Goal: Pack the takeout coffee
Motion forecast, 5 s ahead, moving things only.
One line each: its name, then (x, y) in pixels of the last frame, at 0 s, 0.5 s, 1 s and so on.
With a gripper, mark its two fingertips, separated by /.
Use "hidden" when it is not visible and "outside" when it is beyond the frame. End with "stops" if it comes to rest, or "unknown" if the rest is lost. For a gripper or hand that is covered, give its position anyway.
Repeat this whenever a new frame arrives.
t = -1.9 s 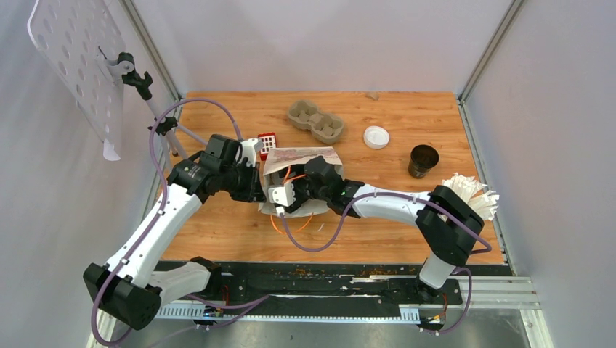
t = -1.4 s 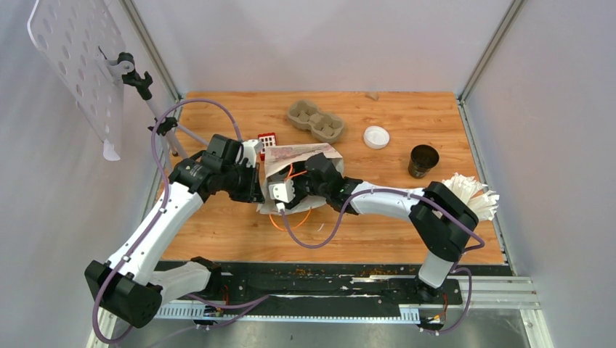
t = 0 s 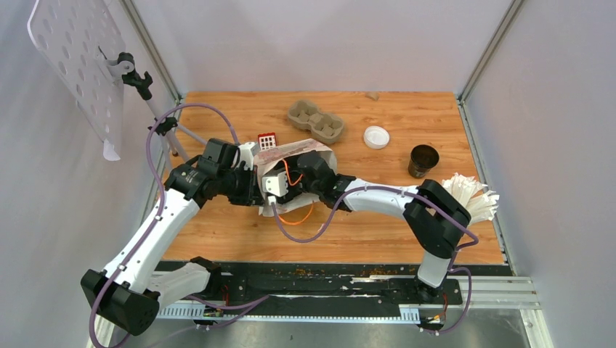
paper bag with orange handles: (296, 177) (296, 175) (293, 172) (293, 170) (295, 169) (301, 171) (305, 174) (307, 173) stops
robot's left gripper: (264, 203)/(264, 203) (261, 202)/(262, 203) (249, 194)/(263, 195) (251, 186)/(264, 187) (262, 184)/(262, 184) (269, 186)/(270, 186) (272, 188)/(272, 187) (273, 185)/(273, 185) (275, 182)/(275, 182) (276, 180)/(276, 180) (278, 178)/(278, 178)
robot's right gripper: (280, 181)/(279, 161) (278, 182)/(278, 163) (277, 179)/(278, 161) (278, 178)/(280, 159) (282, 177)/(285, 157) (294, 180)/(299, 161) (296, 189)/(305, 169) (301, 198)/(310, 177) (299, 194)/(310, 170) (317, 175)/(335, 154) (339, 167)/(357, 156)

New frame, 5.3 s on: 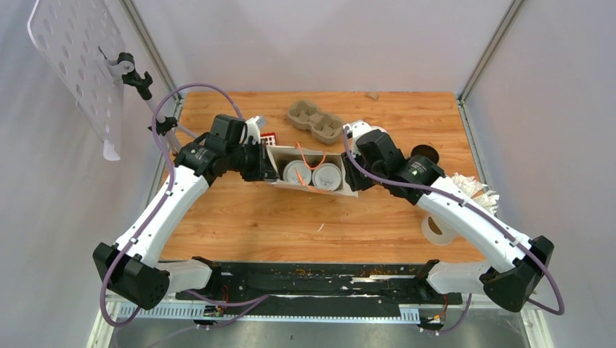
paper bag with orange handles: (312, 171) (321, 183) (323, 185) (324, 187) (322, 187) (321, 188) (323, 190) (323, 189) (322, 188) (321, 189) (326, 195)
coffee cup with white lid: (297, 174) (312, 184) (311, 186) (310, 187) (309, 188) (309, 189) (308, 189) hidden hidden hidden hidden
coffee cup with white lid: (326, 177) (342, 188) (341, 190) (339, 191) (338, 191) (337, 191) (337, 190) (337, 190) (337, 189) (336, 190) (340, 193)
robot's left gripper: (279, 178)/(279, 178) (280, 190)/(287, 189) (296, 178)/(305, 185) (298, 167)/(303, 173) (303, 185)/(305, 190) (312, 204)/(313, 208) (311, 191)/(311, 192) (312, 192)/(312, 193) (309, 190)/(309, 190) (312, 185)/(312, 185) (320, 204)/(320, 204)
robot's right gripper: (347, 179)/(354, 176) (359, 189)/(359, 189) (355, 194)/(355, 194) (356, 198)/(356, 198) (356, 198)/(356, 198) (353, 195)/(353, 195) (353, 195)/(353, 195) (352, 196)/(352, 196) (353, 196)/(353, 196) (351, 195)/(351, 195) (362, 203)/(362, 203)

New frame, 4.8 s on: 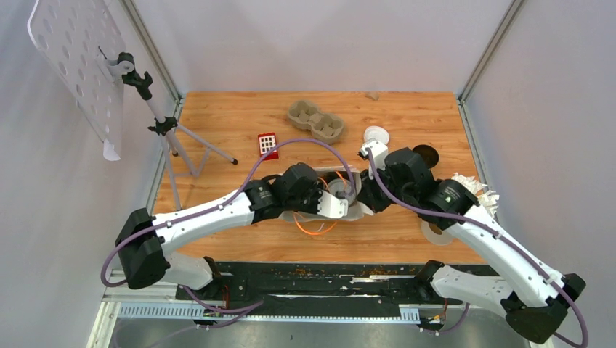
paper bag with orange handles: (325, 194) (328, 197) (328, 198) (326, 195) (326, 194) (326, 193) (326, 192) (326, 191) (325, 190) (321, 187) (313, 193)
robot's left gripper: (318, 195)/(318, 195) (323, 203)/(323, 203) (321, 201)/(321, 201) (317, 195)/(317, 195) (314, 191)/(314, 191) (309, 188)/(309, 188) (309, 187)/(309, 187) (319, 184)/(319, 184) (319, 187)/(319, 187) (319, 186)/(319, 186) (314, 177)/(314, 178)

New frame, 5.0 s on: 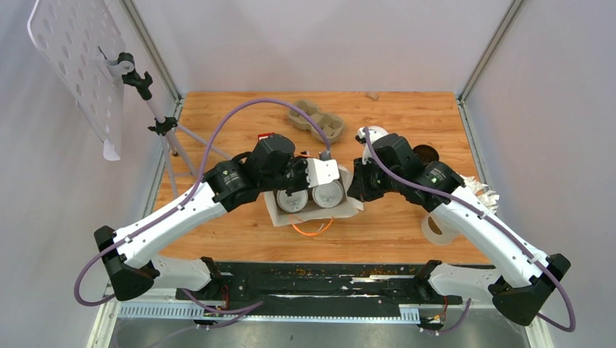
coffee cup with white lid: (292, 198) (294, 204) (297, 210) (299, 215) hidden hidden hidden hidden hidden hidden hidden
coffee cup with white lid: (327, 193) (330, 199) (333, 204) (335, 209) hidden hidden hidden hidden hidden hidden hidden
robot's left gripper: (314, 175)/(314, 176) (320, 185)/(321, 188) (328, 196)/(328, 202) (333, 195)/(334, 212) (329, 175)/(333, 191) (295, 123)/(314, 143) (244, 125)/(275, 144) (210, 156)/(244, 167) (207, 155)/(242, 163) (212, 152)/(247, 162) (216, 151)/(250, 163)
robot's right gripper: (349, 193)/(349, 193) (351, 188)/(351, 188) (354, 193)/(354, 193) (359, 196)/(359, 196) (359, 194)/(359, 194) (350, 173)/(362, 173) (380, 163)/(413, 163) (412, 195)/(437, 197) (429, 201)/(440, 202) (435, 195)/(442, 196) (442, 190)/(442, 190)

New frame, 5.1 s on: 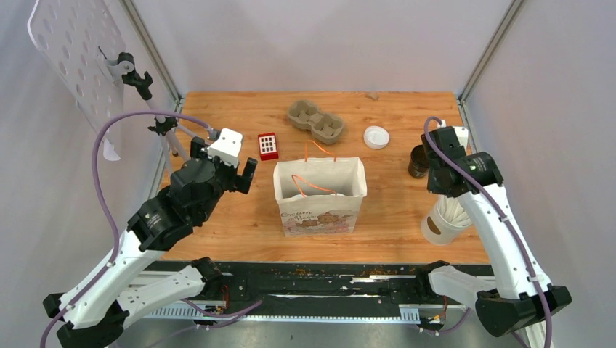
white wrapped straw: (450, 202) (447, 178) (415, 154) (366, 155) (341, 174) (334, 187) (338, 183) stops
robot's right gripper: (443, 187)/(443, 187) (459, 164)/(459, 164) (442, 146)/(442, 146) (394, 147)/(394, 147) (370, 153)/(370, 153) (356, 154)/(368, 157) (404, 169)/(424, 178) (447, 186)/(459, 195) (457, 190)/(463, 193) (458, 185)/(462, 187) (458, 184)/(462, 186)

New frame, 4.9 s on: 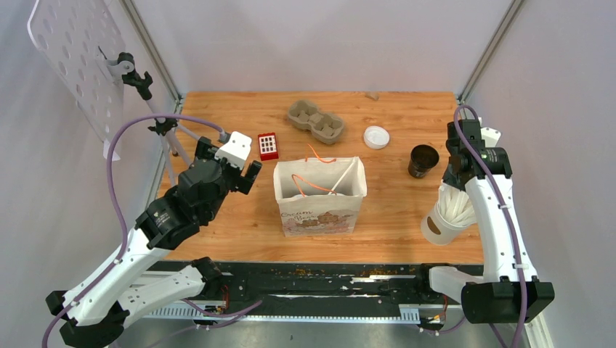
white wrapped straw: (449, 202) (449, 202) (449, 202) (449, 202) (449, 202) (449, 202) (449, 202) (449, 202) (449, 202) (443, 195) (424, 172)
robot's right gripper: (458, 184)/(462, 186) (463, 181)/(464, 181) (464, 183)/(464, 183) (472, 177)/(472, 177) (486, 158)/(486, 158) (438, 184)/(449, 187) (442, 179)/(452, 180) (446, 179)/(456, 180) (447, 187)/(450, 187) (464, 176)/(464, 176) (497, 133)/(497, 133)

